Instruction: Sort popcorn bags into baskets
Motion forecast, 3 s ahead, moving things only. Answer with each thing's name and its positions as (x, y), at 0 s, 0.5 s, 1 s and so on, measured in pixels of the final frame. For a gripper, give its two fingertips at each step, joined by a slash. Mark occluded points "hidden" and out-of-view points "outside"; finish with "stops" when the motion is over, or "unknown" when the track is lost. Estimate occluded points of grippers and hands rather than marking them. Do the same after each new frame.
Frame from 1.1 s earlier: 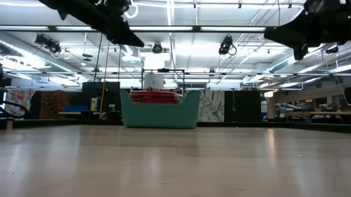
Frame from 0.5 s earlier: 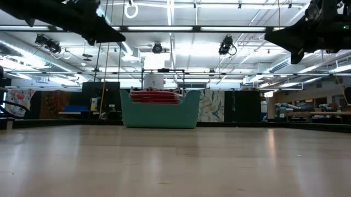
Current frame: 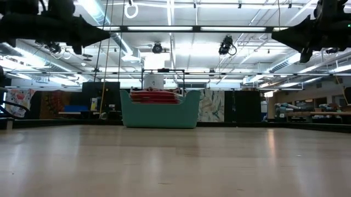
robot's left gripper: (111, 34)/(111, 34) (99, 31)/(99, 31) (93, 26)/(92, 26) (94, 31)/(94, 31) stops

